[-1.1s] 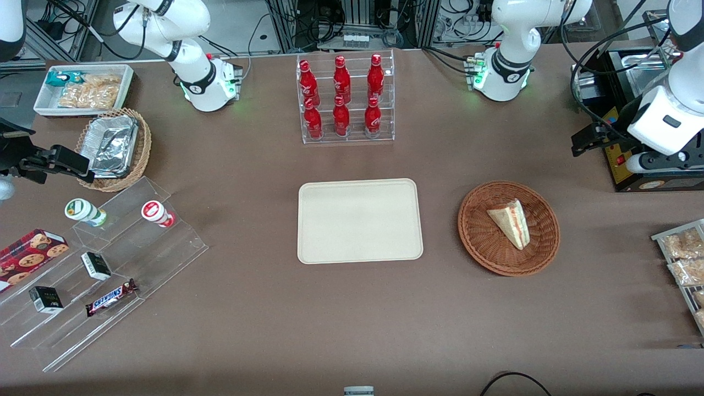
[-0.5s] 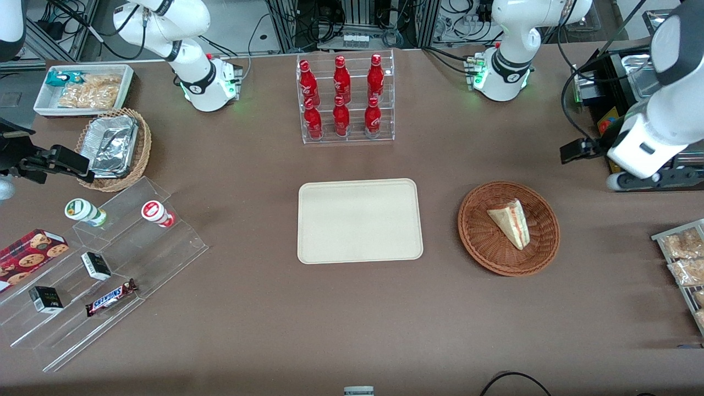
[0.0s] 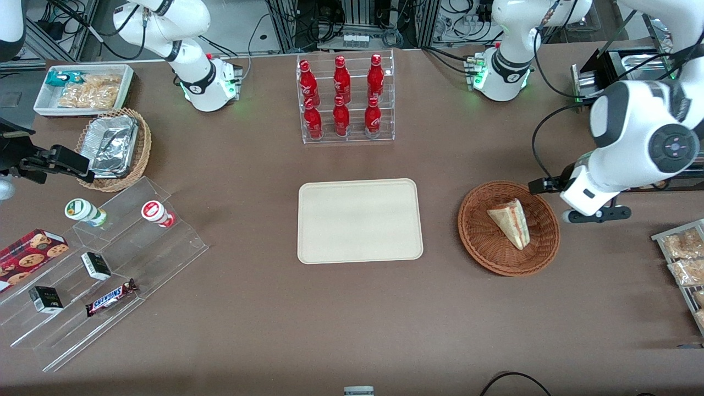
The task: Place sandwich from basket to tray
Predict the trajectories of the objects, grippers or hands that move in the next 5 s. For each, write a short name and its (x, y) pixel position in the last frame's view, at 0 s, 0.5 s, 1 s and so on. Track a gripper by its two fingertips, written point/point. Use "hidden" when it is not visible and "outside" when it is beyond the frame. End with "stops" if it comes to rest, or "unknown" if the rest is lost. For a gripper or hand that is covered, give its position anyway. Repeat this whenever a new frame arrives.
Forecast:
wrapped triangular sandwich: (509, 222) (509, 222) (509, 222) (509, 222) (504, 226) (495, 233) (450, 239) (390, 227) (370, 221) (366, 220) (363, 218)
gripper: (534, 191)/(569, 187) (518, 208)/(547, 197) (507, 221)/(530, 204) (501, 223)/(523, 207) (507, 218)/(514, 212) (509, 219)/(513, 217) (448, 224)/(453, 223) (384, 213)/(388, 213) (362, 206)/(366, 205) (352, 210)/(376, 209) (392, 215)/(425, 209)

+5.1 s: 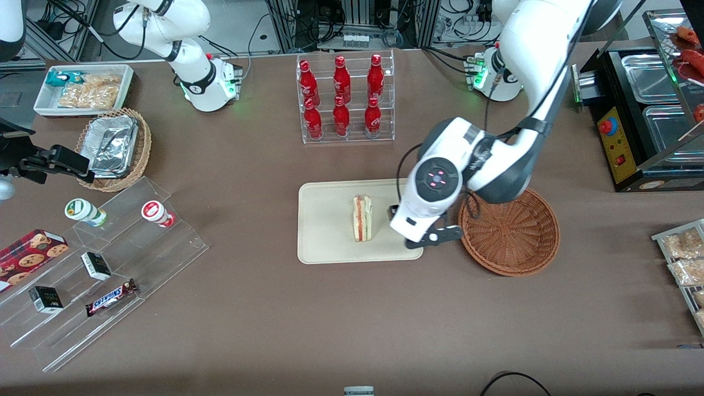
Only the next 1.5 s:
gripper: (404, 216)/(437, 208) (467, 217)/(503, 211) (515, 186)/(556, 186) (571, 168)/(615, 171)

